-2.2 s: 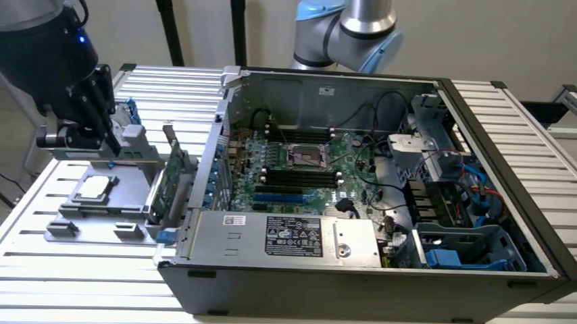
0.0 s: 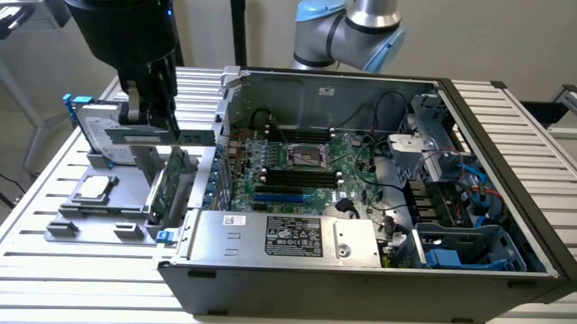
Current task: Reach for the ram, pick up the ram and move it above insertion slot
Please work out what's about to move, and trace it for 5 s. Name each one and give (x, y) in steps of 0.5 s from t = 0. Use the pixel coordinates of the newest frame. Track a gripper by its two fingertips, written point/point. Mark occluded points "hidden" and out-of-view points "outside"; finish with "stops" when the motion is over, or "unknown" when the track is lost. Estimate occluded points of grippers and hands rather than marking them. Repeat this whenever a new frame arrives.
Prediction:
green RAM stick: (161, 138) (177, 136) (193, 133) (209, 131) (223, 128) (236, 125) (247, 121) (257, 116) (266, 110) (275, 105) (282, 101)
gripper: (175, 137)/(174, 140) (191, 136)/(191, 138) (207, 134)/(207, 137) (223, 133)/(223, 135) (237, 130)/(237, 132) (250, 127)/(250, 129) (261, 123)/(261, 125) (271, 118)/(271, 120) (279, 112)/(279, 114) (287, 106)/(287, 108) (294, 101)/(294, 103)

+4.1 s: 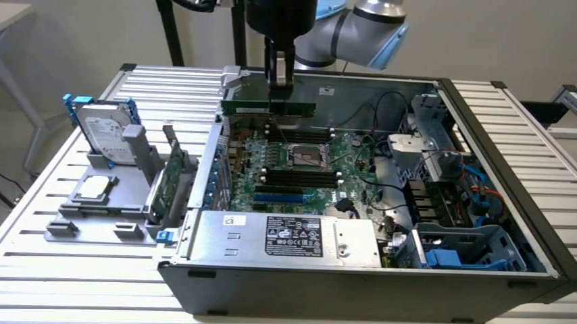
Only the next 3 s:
green RAM stick: (268, 109) (276, 104) (284, 101) (289, 101) (295, 101) (301, 101) (307, 102)
gripper: (280, 111)/(281, 113) (288, 105)/(288, 107) (295, 100)/(296, 102) (303, 98)/(304, 100) (310, 98)/(311, 100) (316, 100)/(316, 102) (317, 102)/(318, 104)

